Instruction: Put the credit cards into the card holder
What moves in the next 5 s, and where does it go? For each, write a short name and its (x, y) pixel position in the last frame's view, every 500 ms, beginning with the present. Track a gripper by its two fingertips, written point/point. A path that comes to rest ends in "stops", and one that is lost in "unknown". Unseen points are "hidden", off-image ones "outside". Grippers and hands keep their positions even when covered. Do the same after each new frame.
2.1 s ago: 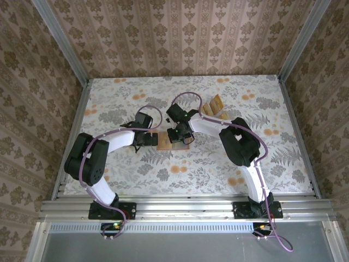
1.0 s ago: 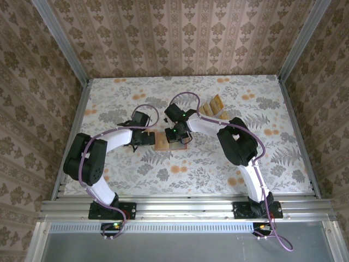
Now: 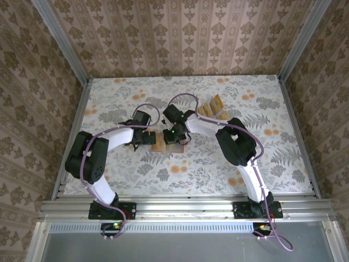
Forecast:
pink card holder with clear sleeves: (167, 142) (169, 142) (174, 142) stops
gold credit card: (159, 142) (161, 142) (166, 142) (167, 142) (167, 142) (167, 142) (167, 142) (167, 142) hidden hidden hidden
robot's left gripper: (133, 141)/(151, 140) (132, 141)/(150, 140) (130, 141)/(148, 139) (134, 138)/(152, 137) (142, 135)/(160, 136) (139, 135)/(157, 135) (131, 136)/(149, 134) (132, 140)/(150, 137) (137, 138)/(155, 136) (144, 136)/(162, 136) (143, 136)/(161, 137)
robot's right gripper: (167, 143)/(167, 143) (170, 142)/(170, 141) (173, 139)/(177, 138) (179, 134)/(186, 134) (179, 136)/(186, 136) (171, 137)/(178, 138) (161, 140)/(167, 141) (160, 141)/(167, 141) (168, 127)/(172, 128) (192, 118)/(197, 118) (214, 115)/(219, 115)

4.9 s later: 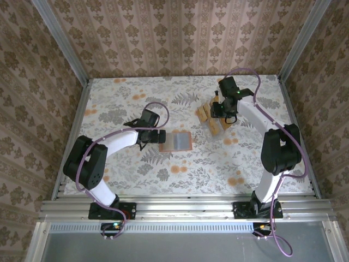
gold credit card: (213, 127) (213, 127) (213, 127) (213, 127) (212, 124) (203, 122) (193, 126) (187, 132) (181, 137) stops
robot's right gripper: (214, 115)/(220, 115) (212, 119)/(217, 119) (211, 124)/(215, 123) (212, 124)/(213, 124) (212, 124)/(213, 124) (208, 116)/(209, 116) (182, 130)/(182, 131) (180, 136)/(180, 136) (181, 138)/(182, 138) (182, 138)/(182, 138) (183, 135)/(183, 135)

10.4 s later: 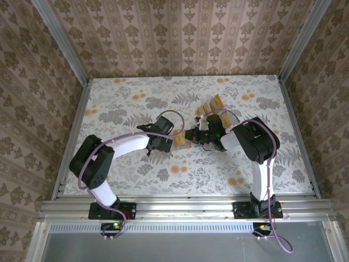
robot's left gripper: (147, 139)/(165, 145) (144, 141)/(162, 147) (144, 141)/(162, 147) (144, 142)/(162, 147) (144, 142)/(162, 147) (144, 142)/(162, 147) (144, 142)/(162, 147) (144, 141)/(162, 147) (144, 141)/(162, 147) (138, 141)/(156, 145) (138, 135)/(156, 140)

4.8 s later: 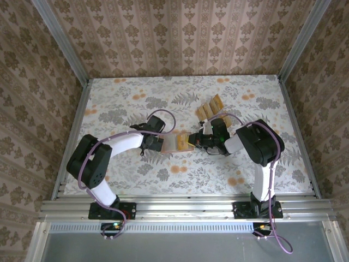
gold credit card: (183, 142) (183, 135) (184, 131) (185, 134) (185, 136) (185, 136) (183, 136) (182, 138) stops
robot's left gripper: (137, 140)/(155, 144) (139, 131)/(158, 136) (144, 133)/(163, 138) (145, 134)/(164, 138) (148, 138)/(166, 142) stops
robot's right gripper: (186, 140)/(186, 141) (186, 132)/(186, 132) (188, 127)/(188, 127) (189, 133)/(189, 133) (189, 134)/(189, 134) (188, 133)/(188, 133) (187, 135)/(187, 135) (185, 136)/(186, 136) stops

